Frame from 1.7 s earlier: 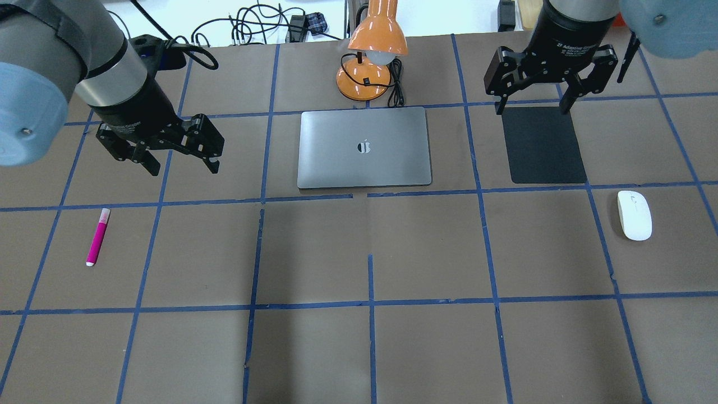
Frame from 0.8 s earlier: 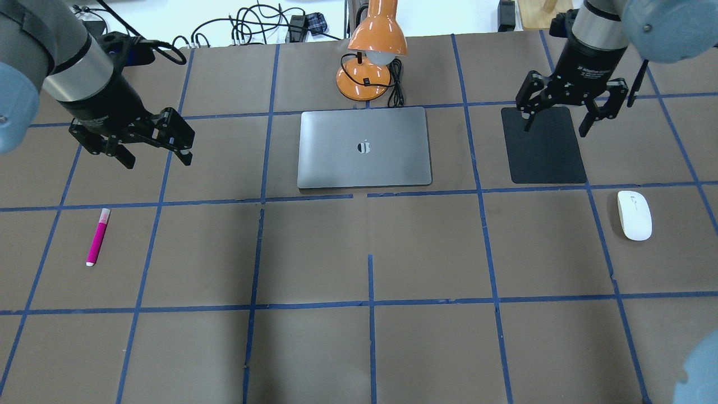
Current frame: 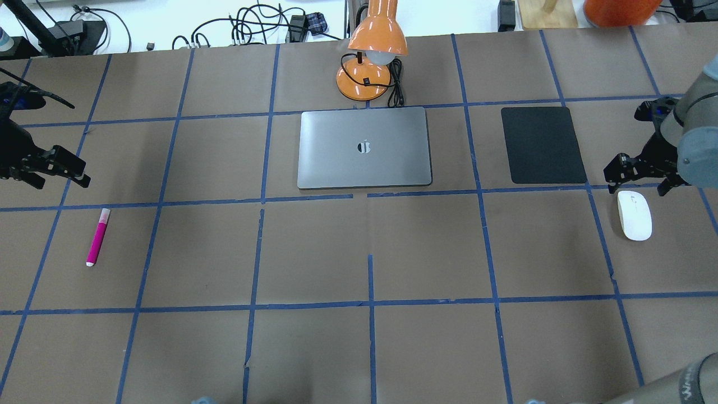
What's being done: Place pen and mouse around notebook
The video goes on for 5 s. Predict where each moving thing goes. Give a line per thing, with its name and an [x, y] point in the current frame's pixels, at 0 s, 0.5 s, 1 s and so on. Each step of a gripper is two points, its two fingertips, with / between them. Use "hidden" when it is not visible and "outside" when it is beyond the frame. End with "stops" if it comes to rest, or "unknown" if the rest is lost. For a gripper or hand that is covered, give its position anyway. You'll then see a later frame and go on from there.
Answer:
pink pen: [98, 237] [98, 237] [98, 237] [98, 237] [98, 237] [98, 237] [98, 237] [89, 221] [99, 186] [134, 158] [203, 153]
white computer mouse: [634, 214] [636, 213] [637, 212] [626, 197] [586, 155] [547, 133] [536, 130] [539, 131] [539, 136] stops
robot's left gripper: [45, 185]/[88, 184] [52, 214]/[91, 214] [66, 227]/[104, 226] [77, 232]/[110, 229] [84, 234]/[109, 232] [87, 235]/[110, 233] [96, 236]/[104, 235] [86, 223]/[93, 223] [93, 180]/[101, 179] [135, 158]/[143, 157] [201, 157]/[208, 153]
robot's right gripper: [612, 189]/[658, 191] [618, 209]/[663, 209] [620, 211]/[662, 212] [623, 195]/[651, 196] [593, 144]/[622, 143] [523, 130]/[549, 130] [523, 126]/[549, 126] [526, 132]/[551, 132] [523, 130]/[562, 129] [532, 104]/[576, 103] [495, 102]/[549, 96]

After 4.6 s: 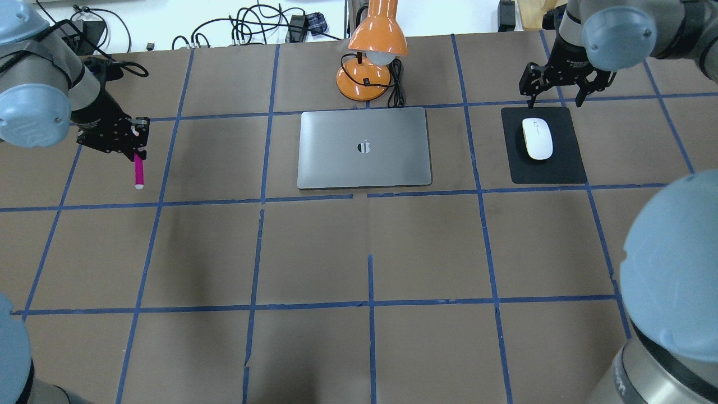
pink pen: [138, 157] [208, 154] [259, 162] [308, 176] [338, 189] [356, 218] [365, 225] [367, 230] stops
robot's left gripper: [141, 158]/[149, 156] [209, 158]/[216, 154] [260, 168]/[266, 163] [309, 183]/[313, 177] [344, 200]/[346, 193] [353, 224]/[356, 217] [363, 232]/[365, 225] [363, 234]/[364, 228] [361, 235]/[363, 228] [343, 230]/[355, 201] [292, 195]/[321, 166]
robot's right gripper: [530, 102]/[575, 100] [491, 104]/[546, 98] [486, 121]/[545, 115] [485, 126]/[544, 120] stops

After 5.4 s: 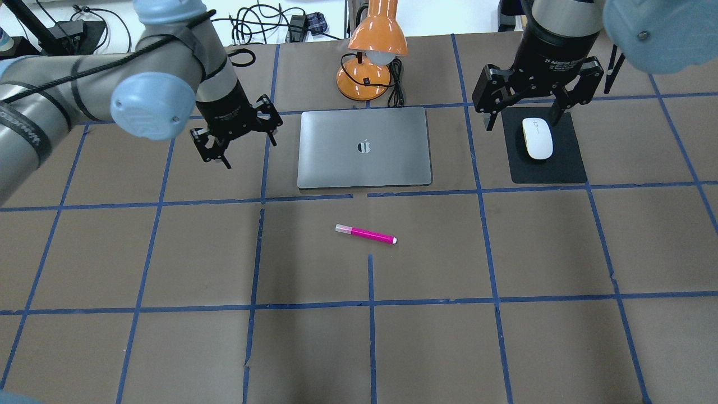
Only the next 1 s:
robot's left gripper: [232, 166]/[273, 146] [170, 150]/[222, 139] [160, 157]/[215, 149]

